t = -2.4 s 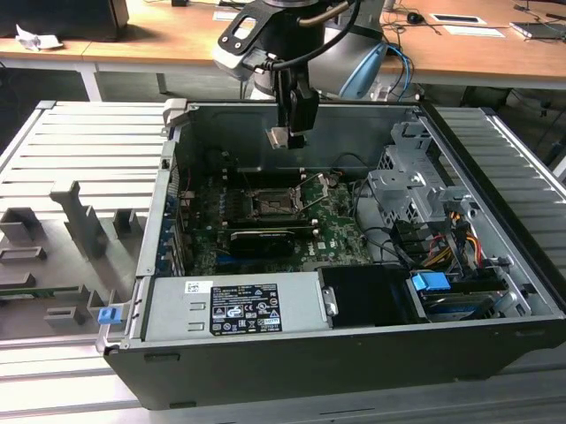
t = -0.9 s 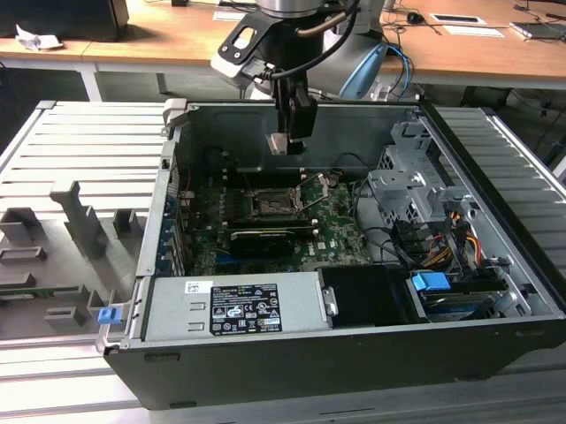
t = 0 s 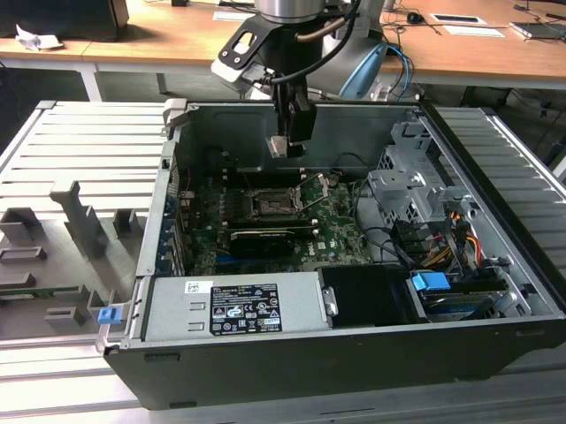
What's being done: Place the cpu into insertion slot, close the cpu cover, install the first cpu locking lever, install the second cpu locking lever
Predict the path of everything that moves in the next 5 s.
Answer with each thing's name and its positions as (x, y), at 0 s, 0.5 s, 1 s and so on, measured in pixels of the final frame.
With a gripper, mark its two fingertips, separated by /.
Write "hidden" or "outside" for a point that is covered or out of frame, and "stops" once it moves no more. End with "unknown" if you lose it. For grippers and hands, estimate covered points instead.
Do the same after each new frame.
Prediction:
silver CPU chip: (279, 147) (279, 148) (279, 149) (279, 150) (279, 151) (279, 152) (279, 153) (279, 154) stops
gripper: (293, 159)/(285, 140) (293, 160)/(285, 141) (293, 161)/(285, 143) (293, 162)/(285, 144) (293, 164)/(285, 145) (293, 165)/(285, 146) (293, 165)/(285, 147) (292, 167)/(285, 148) stops

